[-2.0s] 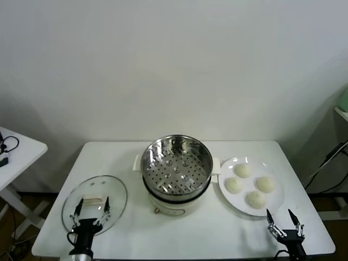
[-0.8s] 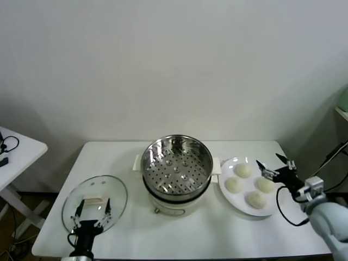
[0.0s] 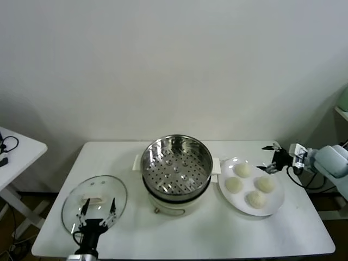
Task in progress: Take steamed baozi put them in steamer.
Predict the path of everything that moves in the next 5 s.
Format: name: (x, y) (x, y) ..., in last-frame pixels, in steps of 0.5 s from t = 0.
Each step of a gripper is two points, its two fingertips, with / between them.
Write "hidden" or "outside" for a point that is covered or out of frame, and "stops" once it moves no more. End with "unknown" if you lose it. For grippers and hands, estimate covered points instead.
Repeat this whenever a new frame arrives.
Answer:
white steamed baozi: (243, 170) (243, 170) (243, 170) (243, 170) (243, 170) (243, 170) (242, 167) (238, 151) (217, 132) (194, 139) (180, 144)
robot's left gripper: (88, 200)/(112, 199) (88, 199)/(113, 199) (88, 200)/(112, 199) (88, 201)/(112, 201) (88, 202)/(112, 201) (87, 203)/(111, 202) (86, 203)/(110, 202) (86, 203)/(111, 202) (88, 205)/(112, 204) stops
robot's right gripper: (259, 151)/(255, 170) (257, 153)/(260, 171) (254, 150)/(258, 168) (245, 157)/(250, 173) (244, 160)/(249, 176) (242, 162)/(245, 176) (242, 163)/(244, 173) (237, 141)/(241, 151) (209, 123)/(216, 133) (182, 133)/(191, 139) (174, 144)/(183, 148)

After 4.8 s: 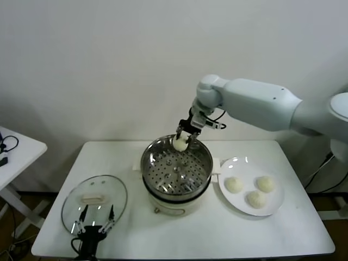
white steamed baozi: (181, 143) (180, 147) (179, 150) stops
white steamed baozi: (234, 185) (234, 185) (234, 185) (234, 185) (234, 185) (234, 185) (233, 185) (234, 181) (234, 171) (213, 146) (196, 148)
robot's right gripper: (175, 142)/(185, 146) (174, 148)/(184, 152) (171, 149)/(187, 155) (187, 134)/(204, 145) (230, 145)/(240, 163) (235, 169)/(240, 188) (231, 175)/(235, 193) (231, 179)/(233, 190) (236, 165)/(240, 176) (213, 139)/(217, 150) (173, 148)/(177, 159)

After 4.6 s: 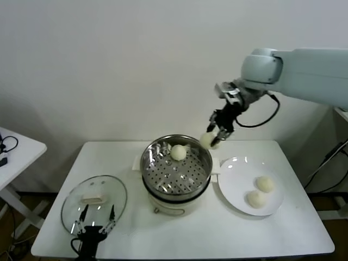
white steamed baozi: (209, 141) (192, 150) (175, 159) (161, 166) stops
white steamed baozi: (257, 200) (257, 200) (257, 200) (257, 200) (257, 200) (257, 200) (257, 200) (257, 200) (256, 199) (254, 191) (234, 188)
robot's right gripper: (202, 137)/(207, 148) (170, 151)/(173, 162) (161, 159)/(164, 170) (157, 161)/(160, 174) (170, 149)/(175, 167) (227, 152)/(236, 171) (253, 177)/(261, 196) (252, 187)/(260, 207) (252, 192)/(258, 207) (251, 189)/(256, 201) (233, 154)/(242, 165)

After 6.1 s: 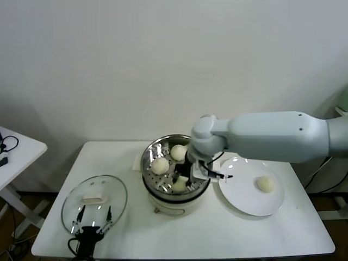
white steamed baozi: (180, 184) (177, 184) (174, 184) stops
white steamed baozi: (265, 184) (265, 184) (265, 184) (265, 184) (265, 184) (265, 181) (265, 179) (259, 174) (230, 166) (202, 157) (194, 161)
robot's right gripper: (173, 185)/(186, 188) (165, 186)/(181, 189) (180, 167)/(202, 177) (238, 149)/(251, 167) (262, 164)/(271, 182) (264, 174)/(272, 192) (262, 177)/(269, 193) (260, 169)/(266, 182) (234, 148)/(240, 162) (198, 147)/(203, 163) (193, 155)/(197, 170)

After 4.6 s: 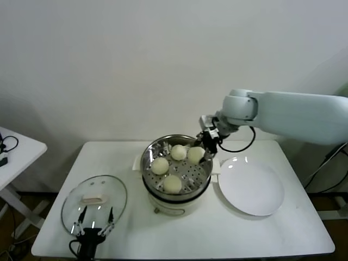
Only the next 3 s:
white steamed baozi: (196, 156) (194, 162) (192, 166) stops
robot's right gripper: (195, 149)/(200, 164) (192, 157)/(196, 172) (190, 160)/(195, 177) (192, 146)/(197, 166) (201, 120)/(196, 140) (232, 118)/(218, 133) (257, 148)/(240, 156)

